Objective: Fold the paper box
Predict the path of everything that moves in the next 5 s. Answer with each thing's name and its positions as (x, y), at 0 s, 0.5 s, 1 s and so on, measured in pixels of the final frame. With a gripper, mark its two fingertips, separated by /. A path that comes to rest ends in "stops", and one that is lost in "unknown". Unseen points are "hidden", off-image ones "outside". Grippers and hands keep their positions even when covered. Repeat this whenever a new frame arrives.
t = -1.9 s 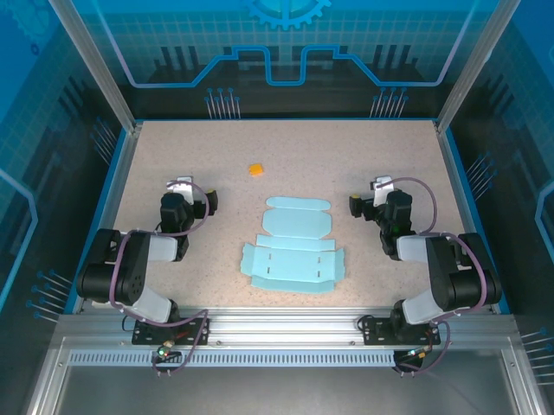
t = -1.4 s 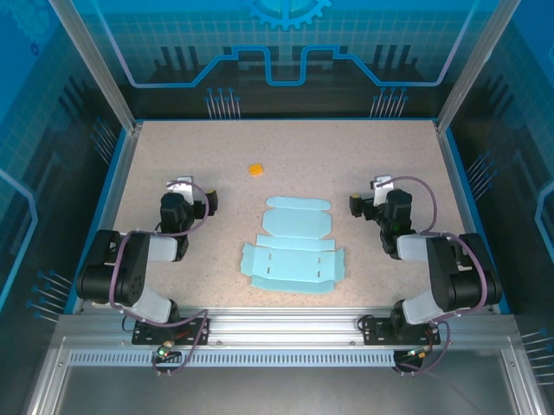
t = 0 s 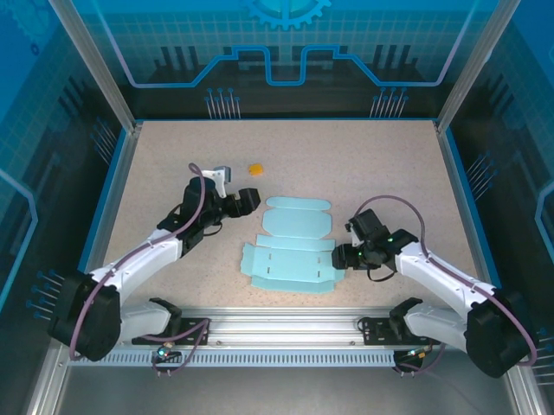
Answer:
light blue paper box: (294, 247) (294, 247) (278, 204) (275, 201) (273, 197) (271, 194) (273, 192) (275, 188) (278, 178) (277, 171) (283, 172)
robot's left gripper: (236, 196)/(257, 194) (239, 190)/(258, 188) (256, 150)/(274, 159) (278, 145)/(286, 172) (275, 145)/(275, 173) (272, 156)/(270, 174) (273, 154)/(271, 164) (274, 153)/(271, 161) (272, 157)/(271, 158) (261, 152)/(261, 153) (247, 169)/(248, 170)
robot's right gripper: (337, 260)/(354, 260) (335, 263)/(340, 263) (321, 202)/(321, 201) (310, 177)/(311, 177) (313, 181)/(314, 181) (315, 182)/(315, 181) (316, 181)/(316, 181) (315, 182)/(315, 181) (315, 177)/(319, 172) (333, 156)/(351, 141) (330, 161)/(343, 144)

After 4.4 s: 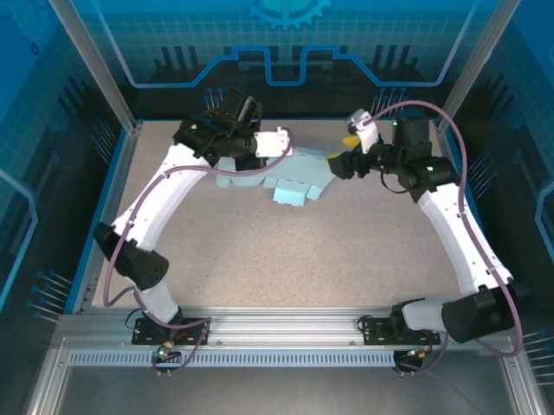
light blue paper box: (276, 170) (281, 172) (287, 173) (290, 174) (291, 175) (293, 177) (296, 182) (295, 188) (293, 195) (293, 196) (293, 201)
robot's left gripper: (266, 151)/(266, 152) (245, 165)/(246, 165) (252, 167)/(253, 168) (253, 167)/(254, 167) (254, 166)/(254, 167) (255, 166)/(256, 167) (246, 160)/(261, 171) (253, 160)/(269, 180) (270, 161)/(274, 171) (273, 170)/(273, 171) (272, 172)/(273, 172)
robot's right gripper: (328, 158)/(343, 143) (333, 162)/(348, 145) (326, 155)/(333, 142) (333, 150)/(335, 142) (334, 148)/(334, 146) (335, 147)/(335, 147) (332, 172)/(333, 172) (328, 174)/(328, 174) (325, 176)/(325, 176) (326, 172)/(326, 171) (321, 168)/(322, 167)

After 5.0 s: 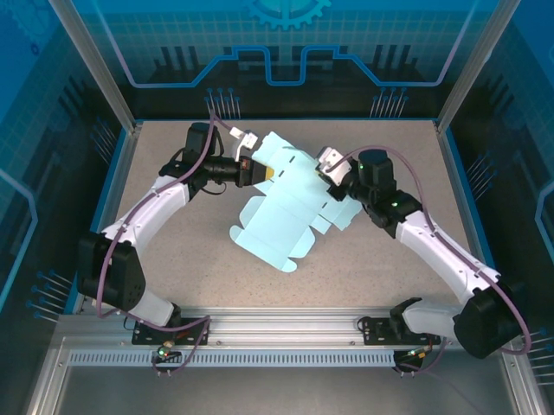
light blue paper box: (293, 201) (290, 201) (291, 202) (292, 204) (299, 226) (305, 227) (307, 226) (308, 224) (306, 224) stops
robot's left gripper: (272, 172)/(273, 172) (272, 171)/(272, 171) (272, 172)/(273, 172) (272, 176)/(273, 177) (251, 175)/(261, 175) (277, 211)/(286, 213) (303, 229)/(310, 232) (307, 229)/(312, 231) stops
robot's right gripper: (321, 168)/(322, 167) (319, 166)/(320, 165) (320, 167)/(321, 166) (321, 172)/(321, 171) (325, 202)/(325, 202) (334, 202)/(335, 202) (336, 203)/(336, 203) (336, 201)/(337, 201) (328, 204)/(329, 203) (320, 207)/(321, 206) (317, 207)/(318, 207)

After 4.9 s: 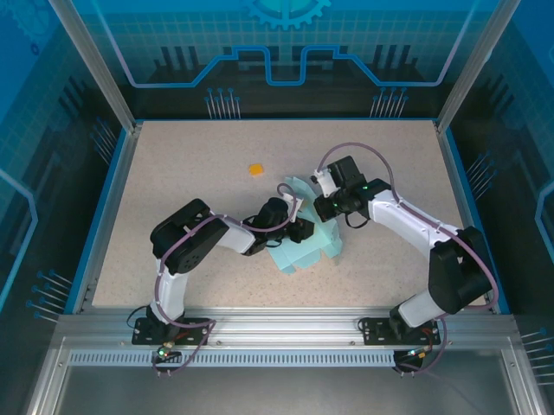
light blue paper box: (302, 226) (303, 225) (304, 220) (306, 216) (308, 215) (304, 220) stops
robot's left gripper: (310, 225)/(314, 227) (309, 225)/(314, 227) (301, 221)/(310, 223) (274, 202)/(286, 203) (283, 196)/(295, 200) (278, 195)/(291, 201) (277, 199)/(290, 205) (280, 201)/(291, 206) (280, 203)/(292, 209) (283, 204)/(294, 210) (292, 209)/(302, 216)
robot's right gripper: (318, 207)/(318, 207) (321, 205)/(321, 205) (331, 195)/(332, 194) (330, 189)/(330, 189) (329, 188)/(330, 188) (325, 191)/(326, 190) stops

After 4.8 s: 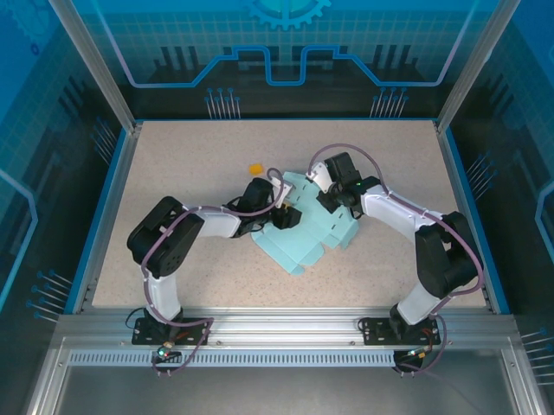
robot's left gripper: (289, 209)/(300, 215) (292, 209)/(303, 215) (283, 186)/(294, 191) (289, 174)/(299, 179) (291, 174)/(300, 178) (290, 186)/(298, 191) (284, 183)/(293, 188) (286, 168)/(295, 172) (294, 171)/(302, 175) (295, 177)/(302, 183) (296, 183)/(304, 189)

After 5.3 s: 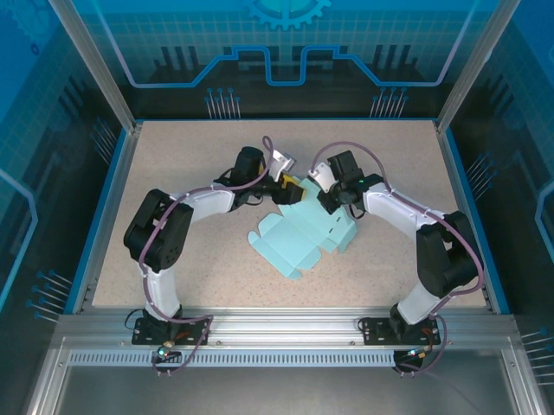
robot's left gripper: (298, 186)/(306, 193) (302, 188)/(310, 196) (285, 183)/(296, 192) (253, 183)/(268, 187) (235, 187)/(250, 186) (235, 188)/(250, 187) (239, 189)/(254, 189) (249, 192)/(263, 194) (259, 200)/(271, 203) (268, 201)/(279, 205) (272, 201)/(281, 206)
robot's right gripper: (324, 196)/(324, 195) (324, 196)/(324, 195) (323, 192)/(324, 192) (316, 192)/(316, 191) (309, 188)/(309, 188) stops

